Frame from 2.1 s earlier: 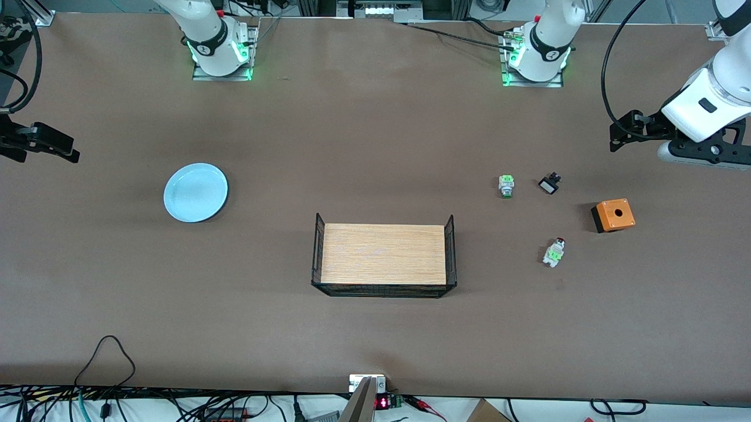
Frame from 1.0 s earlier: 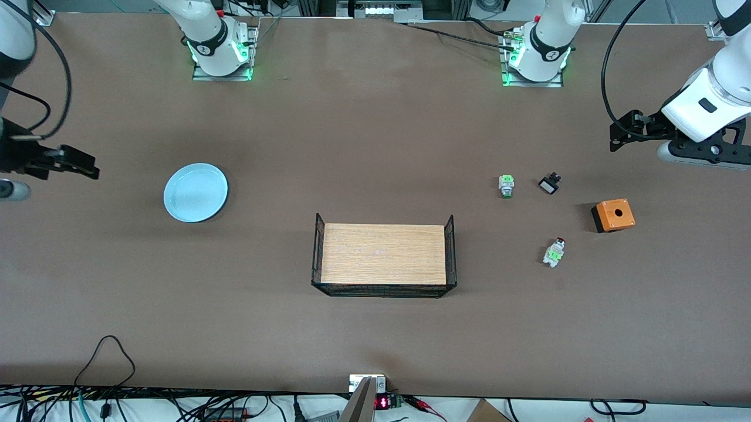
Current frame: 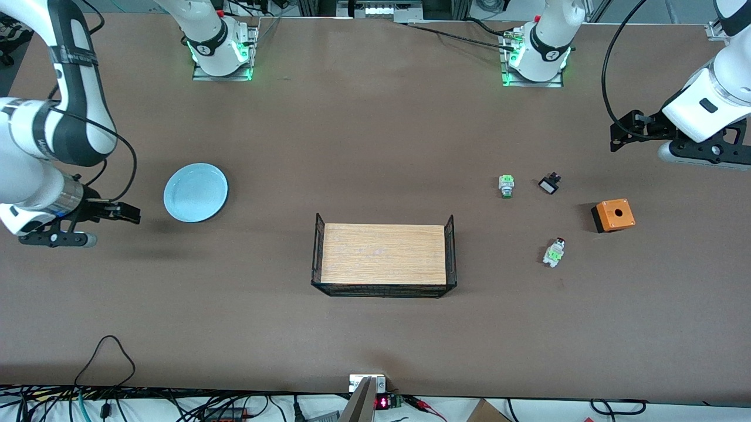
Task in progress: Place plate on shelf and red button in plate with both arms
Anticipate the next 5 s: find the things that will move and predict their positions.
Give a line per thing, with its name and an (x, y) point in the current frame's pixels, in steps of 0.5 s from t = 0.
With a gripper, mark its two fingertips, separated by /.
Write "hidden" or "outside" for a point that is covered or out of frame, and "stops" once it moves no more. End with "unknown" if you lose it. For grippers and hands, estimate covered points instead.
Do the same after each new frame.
light blue plate: (195, 192) (195, 192) (195, 192) (195, 192) (195, 192) (196, 193) (199, 193) (203, 190) (218, 181) (259, 177) (300, 183)
robot's right gripper: (99, 219)/(136, 220) (129, 211)/(161, 213) (146, 195)/(176, 196) (155, 190)/(185, 191) (161, 190)/(178, 190) (167, 191)/(169, 191) (168, 191)/(169, 191) (167, 186)/(168, 186) (178, 169)/(178, 169) (226, 154)/(227, 155) (274, 156)/(275, 156)

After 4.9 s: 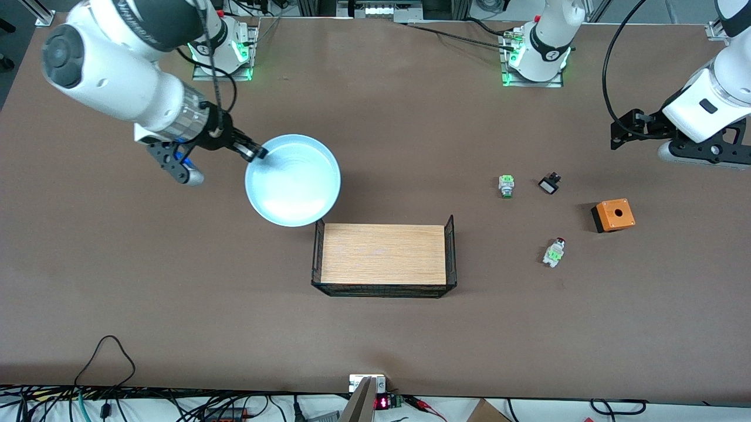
light blue plate: (293, 179) (325, 195) (357, 207) (372, 226) (377, 239) (379, 243) stops
robot's left gripper: (613, 146)/(660, 151) (613, 145)/(660, 151) (613, 145)/(660, 151) (613, 145)/(660, 151) (613, 145)/(660, 151) (614, 146)/(661, 151) (614, 146)/(661, 151) (614, 146)/(661, 151) (597, 164)/(640, 169) (567, 215)/(604, 224) (547, 246)/(577, 262)
robot's right gripper: (264, 154)/(265, 154) (300, 162)/(300, 163) (337, 177)/(337, 178) (347, 198)/(347, 198) (353, 212)/(353, 213) (357, 215)/(357, 216) (359, 216)/(359, 216) (360, 207)/(370, 217) (343, 191)/(367, 216) (319, 169)/(345, 194) (209, 171)/(245, 188)

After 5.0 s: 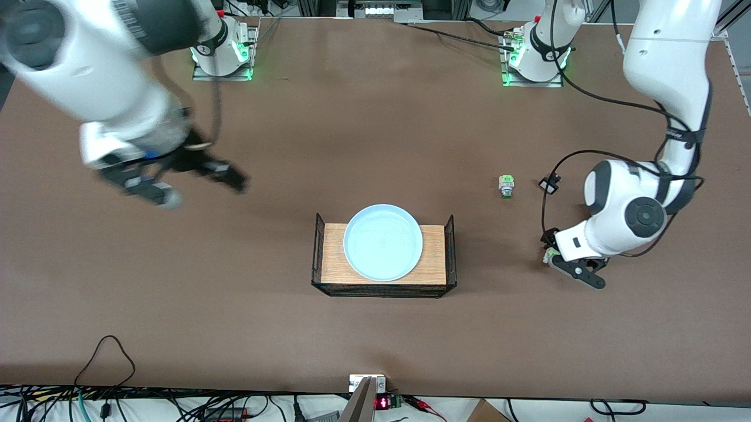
push button with white-green body: (554, 252) hidden hidden hidden hidden hidden hidden hidden hidden hidden (388, 238)
robot's left gripper: (546, 246)/(576, 262) (537, 245)/(565, 261) (540, 248)/(557, 258) (548, 250)/(560, 258) (529, 229)/(545, 238) (462, 210)/(479, 218) (414, 209)/(430, 218) (382, 228)/(397, 236) (379, 234)/(393, 242) (375, 233)/(397, 245) (380, 219)/(417, 238)
robot's right gripper: (193, 175)/(231, 191) (104, 187)/(145, 198) (110, 186)/(151, 197) (91, 188)/(136, 196) (48, 184)/(96, 192) (17, 152)/(66, 162) (19, 152)/(69, 159) (15, 143)/(65, 149) (17, 145)/(67, 149) stops

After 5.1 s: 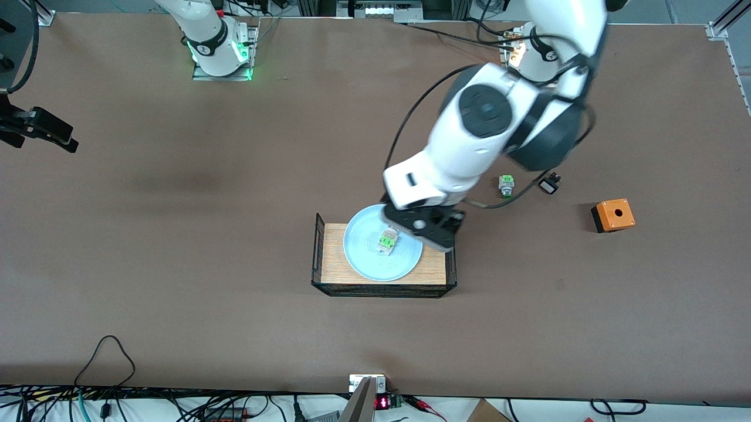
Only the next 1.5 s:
robot's left gripper: (393, 213)/(431, 233) (478, 178)/(523, 194) (567, 145)/(615, 154) (617, 142)/(662, 145)

